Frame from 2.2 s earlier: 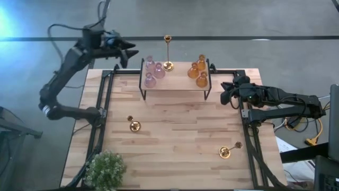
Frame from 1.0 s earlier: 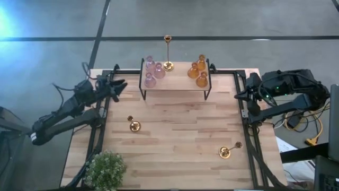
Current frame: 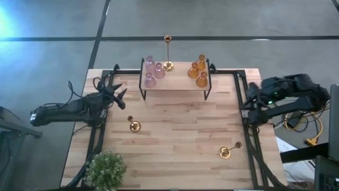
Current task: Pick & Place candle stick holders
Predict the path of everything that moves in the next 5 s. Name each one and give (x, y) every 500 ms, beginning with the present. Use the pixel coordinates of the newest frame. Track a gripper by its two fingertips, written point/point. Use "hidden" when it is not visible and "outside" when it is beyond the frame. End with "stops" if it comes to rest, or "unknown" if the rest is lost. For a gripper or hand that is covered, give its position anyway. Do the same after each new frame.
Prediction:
robot's right gripper: (240, 109)/(240, 109) (222, 120)/(222, 120) (240, 124)/(240, 124) (238, 131)/(238, 131) (240, 147)/(240, 147) (229, 141)/(229, 141) (228, 141)/(228, 141) (226, 138)/(226, 138) (226, 139)/(224, 136) (226, 140)/(222, 136) (232, 141)/(229, 138)

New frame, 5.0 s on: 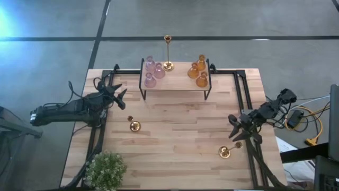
tall gold candlestick holder: (230, 150) (230, 150) (230, 150) (230, 150) (230, 150) (230, 150) (230, 150) (230, 150) (232, 149) (235, 139) (233, 104)
robot's right gripper: (232, 141)/(229, 138) (236, 138)/(234, 136) (241, 143)/(238, 141) (237, 146)/(234, 144) (238, 148)/(232, 144) (237, 150)/(231, 146) (237, 152)/(231, 148) (236, 152)/(230, 148) (232, 150)/(231, 149) (233, 135)/(233, 135) (235, 100)/(235, 100)

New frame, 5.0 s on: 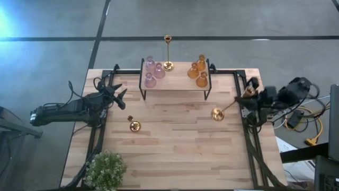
tall gold candlestick holder: (233, 104) (223, 73) (206, 52) (193, 42) (186, 34) (185, 45) (185, 47) (184, 50) (184, 53) stops
robot's right gripper: (235, 100)/(235, 100) (235, 61)/(235, 61) (206, 45)/(206, 45) (191, 31)/(191, 31) (187, 27)/(187, 27) (185, 37)/(185, 37) (184, 43)/(184, 43) (182, 45)/(183, 45) (183, 46)/(183, 46) (182, 48)/(183, 48) (182, 49)/(184, 47)

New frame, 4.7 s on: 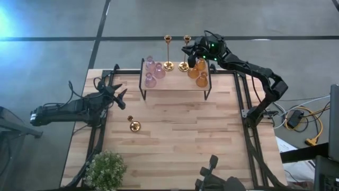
robot's right gripper: (182, 49)/(183, 48) (182, 50)/(184, 47) (188, 52)/(190, 47) (206, 60)/(206, 57) (212, 91)/(212, 91) (180, 82)/(180, 82) (171, 93)/(171, 93) (186, 98)/(186, 98) (206, 95)/(206, 95) (206, 104)/(206, 104) (208, 109)/(208, 109)

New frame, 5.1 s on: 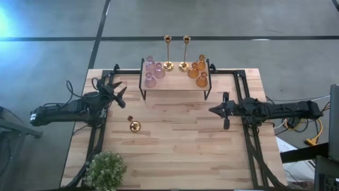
robot's left gripper: (123, 83)/(128, 87) (123, 82)/(128, 85) (117, 74)/(121, 77) (120, 94)/(123, 99) (120, 111)/(121, 114) (120, 117)/(120, 121) (127, 118)/(128, 121) (130, 123)/(131, 127) (132, 122)/(133, 126) (134, 120)/(135, 123) (136, 118)/(136, 119)

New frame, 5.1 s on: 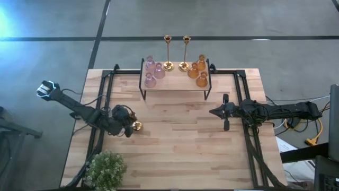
short gold candlestick holder: (136, 121) (156, 114) (175, 91) (180, 78) (176, 75) stops
robot's left gripper: (137, 119)/(137, 119) (157, 112)/(157, 112) (175, 86)/(175, 86) (179, 72)/(179, 72) (174, 71)/(175, 71) (175, 70)/(175, 70) (176, 69)/(177, 69) (176, 69)/(177, 69) (176, 69)/(177, 69) (174, 69)/(177, 70) (173, 69)/(180, 72)

